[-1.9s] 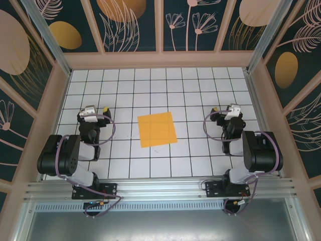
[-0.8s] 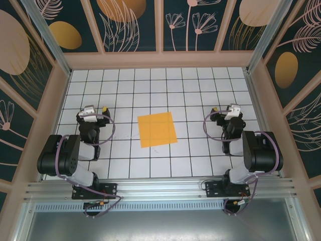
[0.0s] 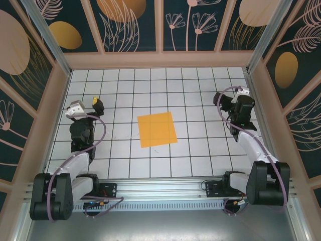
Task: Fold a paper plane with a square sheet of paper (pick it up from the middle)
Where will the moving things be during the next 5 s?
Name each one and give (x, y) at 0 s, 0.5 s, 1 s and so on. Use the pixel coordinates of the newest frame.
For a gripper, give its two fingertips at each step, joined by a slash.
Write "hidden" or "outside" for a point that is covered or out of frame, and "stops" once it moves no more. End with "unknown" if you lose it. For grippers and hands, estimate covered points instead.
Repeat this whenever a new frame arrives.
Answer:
orange square paper: (157, 130) (157, 130) (157, 130) (157, 130) (171, 132) (178, 132) stops
robot's left gripper: (77, 103)/(95, 98) (101, 103)/(113, 100) (105, 110)/(117, 106) (107, 109)/(118, 105) (118, 117)/(128, 114) (127, 117)/(138, 115) (133, 120)/(144, 118) (134, 118)/(145, 116) (134, 118)/(145, 116) (141, 124)/(152, 122) (142, 124)/(153, 123)
robot's right gripper: (219, 94)/(236, 99) (178, 115)/(189, 117) (155, 120)/(164, 121) (155, 122)/(164, 123) (169, 124)/(178, 127) (175, 120)/(186, 123) (172, 124)/(184, 124) (169, 125)/(181, 124) (166, 124)/(181, 123) (166, 126)/(182, 126) (167, 130)/(183, 129)

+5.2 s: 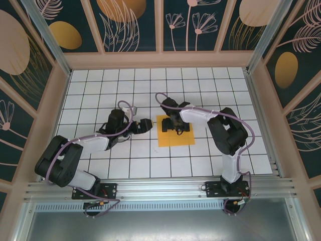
orange square paper: (176, 130) (176, 130) (174, 128) (173, 126) (171, 124) (178, 128) (182, 130) (185, 131) stops
robot's left gripper: (142, 125)/(153, 123) (142, 126)/(152, 124) (142, 126)/(152, 124) (142, 125)/(152, 124) (142, 124)/(152, 122) (148, 123)/(158, 123) (158, 124)/(166, 124) (163, 125)/(170, 125) stops
robot's right gripper: (167, 130)/(183, 129) (168, 130)/(182, 129) (169, 129)/(180, 129) (171, 126)/(178, 126) (169, 122)/(176, 124) (179, 127)/(187, 131) (184, 129)/(195, 134) stops

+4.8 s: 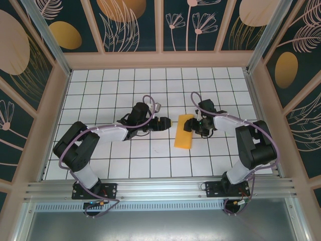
robot's left gripper: (165, 124)/(172, 124) (165, 125)/(172, 124) (173, 124)/(176, 124) (178, 127)/(178, 127) (179, 129)/(179, 129) stops
robot's right gripper: (186, 130)/(196, 133) (186, 130)/(196, 133) (186, 130)/(196, 133) (186, 130)/(196, 133) (186, 130)/(197, 133) (185, 129)/(197, 132) (189, 123)/(191, 124) (190, 132)/(191, 133) (190, 132)/(192, 133) (187, 139)/(189, 140) (185, 138)/(187, 139)

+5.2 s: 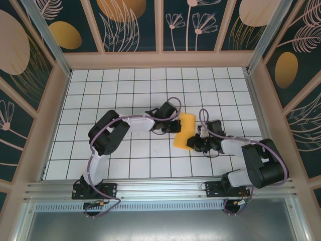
robot's right gripper: (186, 145)/(187, 146) (186, 144)/(188, 145) (189, 140)/(191, 141) (192, 135)/(194, 136) (191, 127)/(193, 129) (192, 128)/(194, 130) (192, 125)/(193, 126) (192, 118)/(194, 119) (192, 118)/(194, 120) (193, 117)/(194, 118) (193, 116)/(195, 117)

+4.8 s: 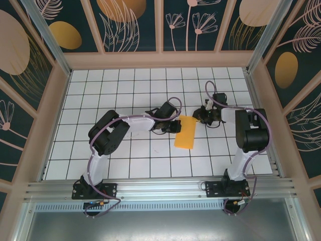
robot's left gripper: (179, 130)/(179, 130) (179, 130)/(179, 130) (176, 127)/(180, 127) (161, 122)/(167, 122) (160, 120)/(166, 120) (159, 123)/(166, 121) (166, 130)/(172, 129) (173, 130)/(178, 128) (175, 130)/(177, 129) stops
robot's right gripper: (193, 116)/(194, 118) (193, 116)/(195, 118) (195, 114)/(201, 117) (188, 125)/(196, 129) (185, 128)/(192, 131) (179, 123)/(187, 126) (189, 127)/(193, 129) (189, 130)/(194, 133) (191, 127)/(193, 128) (188, 129)/(189, 130) (189, 129)/(191, 130)

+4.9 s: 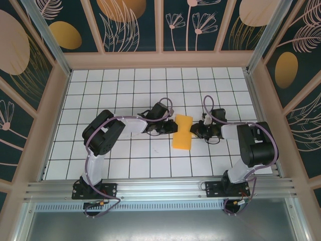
robot's right gripper: (189, 131)/(190, 131) (189, 126)/(190, 127) (190, 119)/(191, 120) (190, 118)/(191, 119) (191, 117)/(192, 118) (191, 115)/(192, 116) (193, 113)/(194, 114) (189, 134)/(191, 135) (187, 139)/(188, 141) (187, 141)/(189, 142) (187, 143)/(189, 145)

